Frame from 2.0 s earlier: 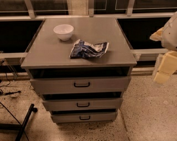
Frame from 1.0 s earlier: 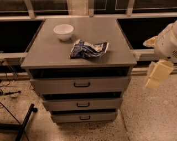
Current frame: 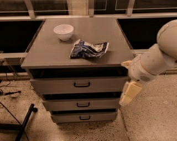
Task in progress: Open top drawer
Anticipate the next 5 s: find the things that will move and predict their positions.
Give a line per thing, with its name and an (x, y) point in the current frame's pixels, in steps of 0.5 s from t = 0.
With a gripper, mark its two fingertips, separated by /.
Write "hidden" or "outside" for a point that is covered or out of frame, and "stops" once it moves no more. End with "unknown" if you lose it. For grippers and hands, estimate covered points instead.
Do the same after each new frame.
robot gripper: (121, 64)/(122, 104) (116, 68)/(116, 107) (113, 70)/(113, 108) (111, 72)/(111, 108) (109, 72)/(108, 106) (107, 72)/(106, 105) (104, 72)/(103, 104) (103, 73)/(103, 104) (103, 74)/(103, 104) (103, 73)/(102, 104) (103, 72)/(102, 101)

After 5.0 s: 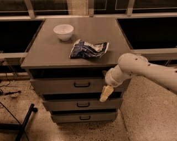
grey drawer with black handle: (80, 82) (80, 82) (80, 82) (80, 82) (80, 84) (80, 85) (80, 87) (81, 90) (81, 93) stops
robot gripper: (103, 72)/(102, 101) (101, 73)/(101, 99) (103, 73)/(104, 102) (104, 75)/(106, 104) (105, 77)/(108, 105) (105, 78)/(109, 107) (107, 82)/(111, 108) (112, 85)/(114, 114) (116, 89)/(117, 121) (114, 88)/(115, 119) (111, 85)/(111, 115)

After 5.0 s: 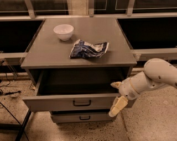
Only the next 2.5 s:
grey drawer with black handle: (81, 93) (81, 93) (81, 93) (81, 94) (81, 96) (81, 98)
robot gripper: (111, 85)/(111, 115) (109, 86)/(109, 116) (109, 87)/(109, 118) (110, 89)/(110, 120) (111, 93)/(112, 125) (113, 96)/(115, 129)

